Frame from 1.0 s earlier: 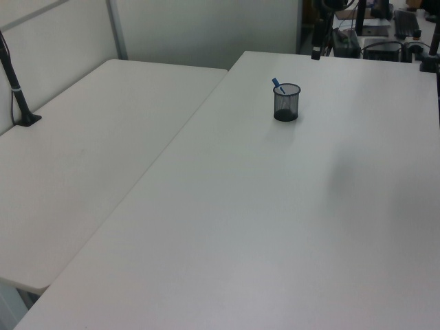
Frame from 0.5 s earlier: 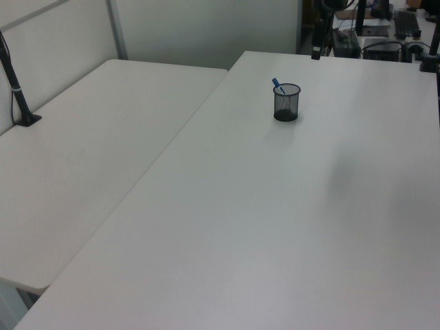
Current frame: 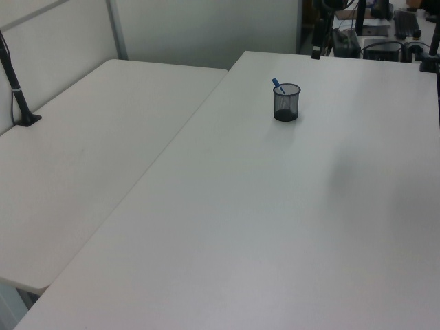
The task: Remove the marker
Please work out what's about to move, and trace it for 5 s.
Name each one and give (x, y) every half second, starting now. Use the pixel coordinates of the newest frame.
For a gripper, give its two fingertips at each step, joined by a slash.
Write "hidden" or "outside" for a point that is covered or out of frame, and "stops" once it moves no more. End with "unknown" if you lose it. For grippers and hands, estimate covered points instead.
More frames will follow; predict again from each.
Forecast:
blue and white marker: (284, 97) (284, 97) (284, 97) (284, 97) (284, 97) (285, 96) (284, 83) (294, 47) (330, 77) (327, 121) (317, 135)
gripper: (322, 46)/(316, 58) (319, 37)/(311, 48) (299, 37)/(285, 48) (285, 64)/(272, 75) (280, 75)/(268, 84) (275, 80)/(272, 82) (273, 65)/(271, 67) (285, 25)/(282, 27) (312, 68)/(310, 70) (305, 115)/(303, 118) (296, 128)/(294, 130)

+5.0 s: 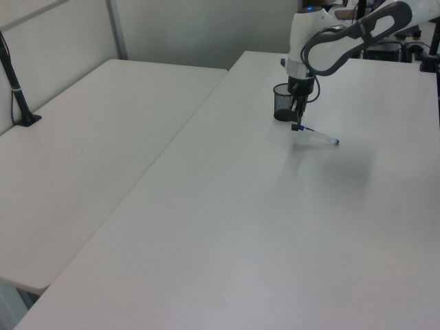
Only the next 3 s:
blue and white marker: (317, 135) (313, 141) stops
gripper: (296, 128)/(295, 130) (298, 127)/(291, 136) (302, 95)/(292, 107) (330, 45)/(317, 56) (342, 38)/(329, 49) (338, 36)/(326, 48) (337, 36)/(326, 47)

